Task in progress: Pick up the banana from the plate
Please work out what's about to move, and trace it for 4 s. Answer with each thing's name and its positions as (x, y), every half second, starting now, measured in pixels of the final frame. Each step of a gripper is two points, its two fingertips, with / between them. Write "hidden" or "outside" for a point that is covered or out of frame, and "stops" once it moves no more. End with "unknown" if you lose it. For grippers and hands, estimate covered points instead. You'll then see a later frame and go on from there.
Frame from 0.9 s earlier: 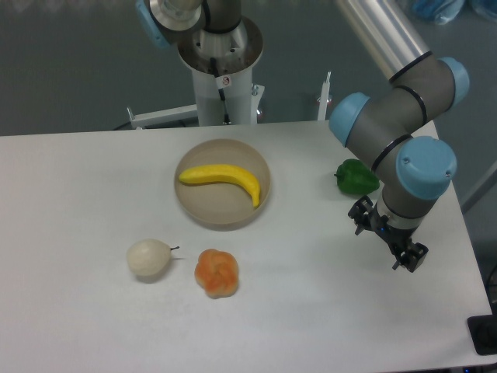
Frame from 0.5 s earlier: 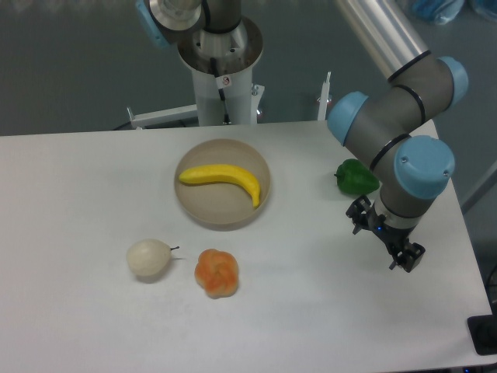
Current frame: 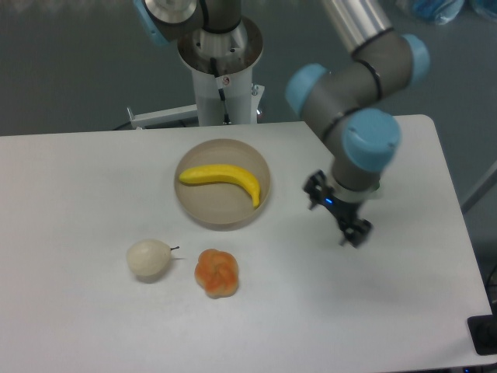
yellow banana: (223, 177) (223, 177) (223, 177) (223, 177) (225, 177) (226, 185) (280, 193) (350, 207) (384, 226)
gripper: (347, 244)/(317, 211) (263, 199)/(248, 165) (227, 189)/(220, 154) (223, 187)/(217, 154) (225, 180)/(222, 165) (221, 185)/(220, 181) (258, 193)/(256, 188) (343, 209)/(340, 206) (380, 233)/(376, 229)

